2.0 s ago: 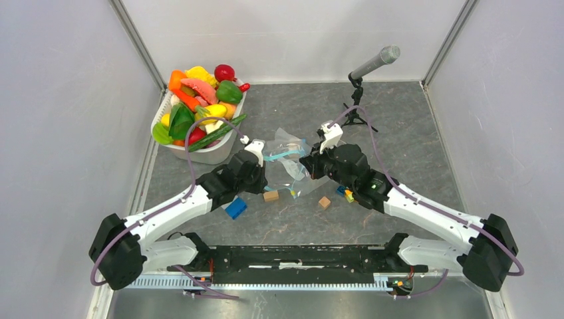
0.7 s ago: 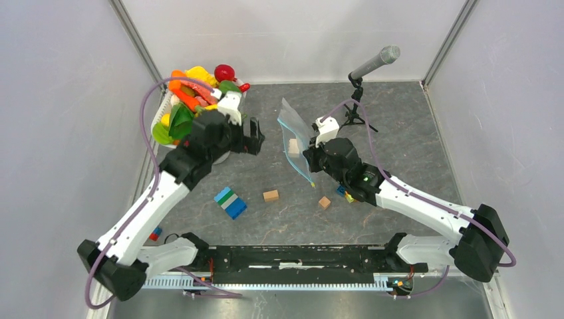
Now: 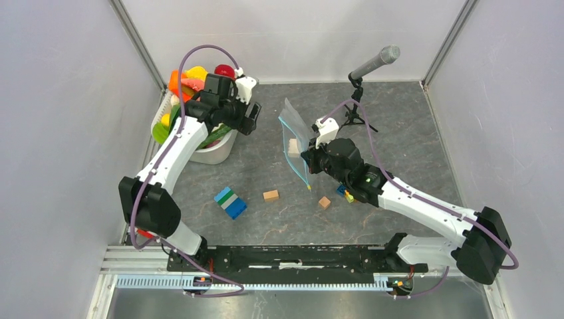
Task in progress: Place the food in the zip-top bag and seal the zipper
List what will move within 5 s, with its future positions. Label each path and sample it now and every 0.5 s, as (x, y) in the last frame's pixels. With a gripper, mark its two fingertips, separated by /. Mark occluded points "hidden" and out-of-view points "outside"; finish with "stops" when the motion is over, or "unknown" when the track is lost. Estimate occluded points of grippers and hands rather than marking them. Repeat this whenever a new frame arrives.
clear zip-top bag with blue zipper: (298, 144) (296, 146) (296, 146) (294, 146) (291, 146) (292, 151) (293, 157) (285, 155) (305, 137) (324, 142) (311, 172)
green cucumber: (217, 133) (217, 133) (221, 137) (244, 146) (270, 156) (284, 156) (292, 155) (273, 158) (263, 159) (259, 164) (255, 169)
robot's left gripper: (236, 116)/(255, 127) (233, 117)/(248, 127) (235, 122)/(240, 125) (244, 111)/(249, 116) (280, 140)/(280, 148) (298, 149)/(298, 158) (300, 147)/(300, 157) (284, 155)/(284, 167) (273, 156)/(275, 167) (268, 163)/(270, 173) (269, 165)/(271, 176)
robot's right gripper: (303, 152)/(303, 152) (303, 155)/(303, 155) (304, 156)/(304, 156) (304, 157)/(304, 157) (294, 155)/(294, 155) (292, 154)/(292, 154) (292, 156)/(292, 156) (274, 155)/(274, 155) (318, 131)/(318, 131) (296, 167)/(296, 167) (292, 164)/(292, 164)

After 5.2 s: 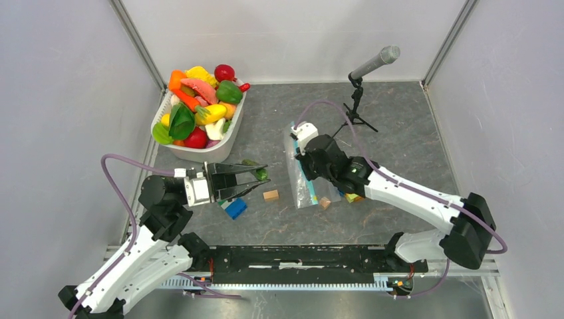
clear zip-top bag with blue zipper: (310, 170) (339, 134) (323, 145) (307, 162) (297, 166) (294, 167) (292, 168) (286, 169) (279, 163) (287, 165) (304, 147)
green cucumber: (256, 170) (253, 165) (243, 167) (256, 172) (270, 174) (274, 176) (279, 177) (279, 174) (283, 166) (289, 173) (304, 155)
robot's left gripper: (269, 166)/(271, 176) (265, 153)/(268, 162) (244, 157)/(249, 166) (256, 164)/(260, 173) (278, 172)/(280, 181) (282, 174)/(283, 183) (284, 170)/(284, 179) (284, 169)/(285, 177) (290, 161)/(290, 170) (291, 159)/(291, 179) (277, 145)/(286, 176)
robot's right gripper: (303, 163)/(303, 163) (345, 111)/(345, 111) (301, 168)/(301, 168) (299, 180)/(299, 180) (287, 179)/(287, 179) (285, 179)/(285, 179) (284, 180)/(284, 180) (283, 179)/(283, 179) (290, 167)/(290, 167) (294, 165)/(294, 165) (310, 149)/(310, 149)

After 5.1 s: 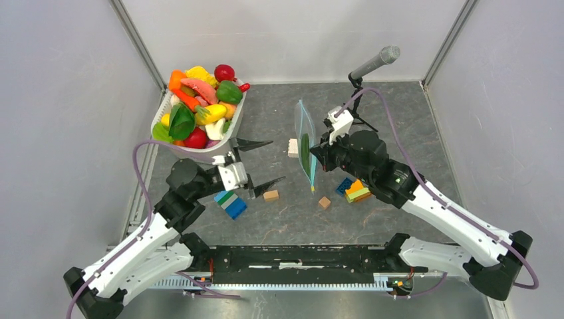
clear zip-top bag with blue zipper: (306, 145) (303, 172) (296, 161) (296, 165) stops
green cucumber: (306, 152) (320, 190) (311, 180) stops
robot's left gripper: (273, 141)/(285, 173) (236, 127)/(260, 136) (203, 115)/(228, 112) (189, 99)/(214, 93) (178, 95)/(199, 85) (181, 103)/(196, 95) (184, 103)/(194, 98) (182, 103)/(196, 95) (178, 96)/(193, 88) (187, 99)/(194, 95) (179, 84)/(187, 81)
robot's right gripper: (310, 149)/(310, 149) (297, 180)/(297, 180) (298, 170)/(298, 170) (297, 175)/(297, 175) stops

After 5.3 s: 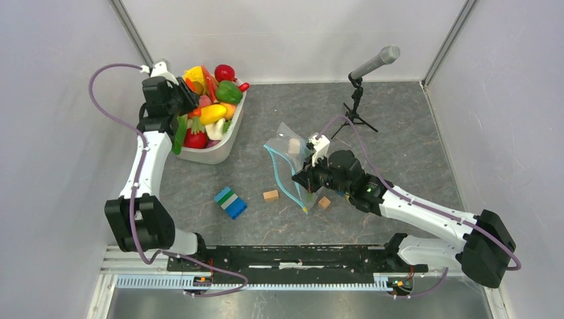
green cucumber: (311, 183) (306, 178) (304, 178) (303, 183) (296, 191) (292, 190) (292, 185) (296, 183) stops
orange carrot with green top: (193, 105) (240, 126) (266, 173) (273, 174) (279, 163) (289, 172) (298, 182) stops
robot's left gripper: (191, 99)/(198, 96) (240, 114)/(246, 114) (271, 171)/(275, 172) (277, 170)/(283, 169) (280, 150)/(286, 149) (284, 140)/(297, 139) (256, 123)/(279, 128) (216, 103)/(241, 110) (200, 104)/(218, 115) (202, 112)/(215, 122) (201, 102)/(215, 111)
robot's right gripper: (293, 176)/(293, 176) (294, 168)/(294, 168) (291, 162)/(291, 162) (289, 166)/(289, 166) (285, 176)/(285, 176) (286, 169)/(286, 169) (301, 159)/(301, 159) (304, 162)/(304, 162) stops

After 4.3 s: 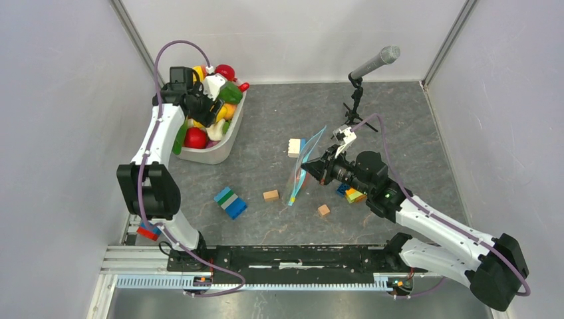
clear zip-top bag with blue zipper: (301, 167) (301, 167) (301, 167) (301, 156) (328, 154) (321, 177) (315, 176) (314, 177) (313, 175) stops
green cucumber: (297, 182) (297, 182) (297, 182) (298, 174) (330, 171) (327, 192) (322, 192) (321, 193) (317, 194) stops
orange carrot with green top: (300, 179) (300, 179) (300, 178) (298, 163) (332, 155) (333, 171) (324, 174) hidden hidden (321, 174) (320, 173)
yellow squash: (211, 114) (212, 114) (230, 103) (264, 127) (265, 137) (272, 158) (286, 171) (293, 167) (299, 160) (310, 179) (310, 177)
robot's left gripper: (202, 112)/(215, 121) (202, 108)/(215, 117) (222, 104)/(235, 113) (258, 127)/(266, 134) (259, 133)/(267, 139) (260, 160)/(269, 161) (283, 175)/(293, 175) (285, 171)/(296, 169) (289, 160)/(302, 159) (286, 155)/(302, 156) (230, 119)/(254, 119)
robot's right gripper: (302, 164)/(302, 164) (302, 164)/(302, 164) (302, 164)/(302, 164) (306, 145)/(306, 145) (317, 148)/(317, 148) (307, 167)/(307, 167) (303, 169)/(303, 169) (300, 171)/(300, 171) (303, 165)/(303, 165) (307, 162)/(307, 162) (310, 162)/(310, 162)

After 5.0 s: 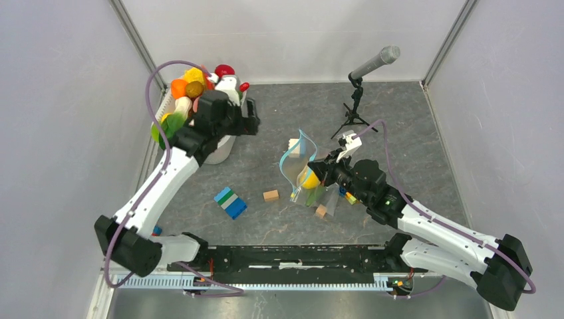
white mushroom: hidden (216, 130) (214, 130) (214, 130) (215, 130) (251, 135) (287, 156) (297, 170) (298, 180) stops
robot's left gripper: (234, 120)/(258, 121) (207, 117)/(225, 118) (208, 120)/(223, 122) (212, 125)/(223, 126) (213, 120)/(219, 120) (249, 125)/(253, 126) (294, 152)/(297, 154) (296, 158)/(300, 160) (292, 148)/(307, 159) (236, 100)/(261, 104) (220, 86)/(245, 86)

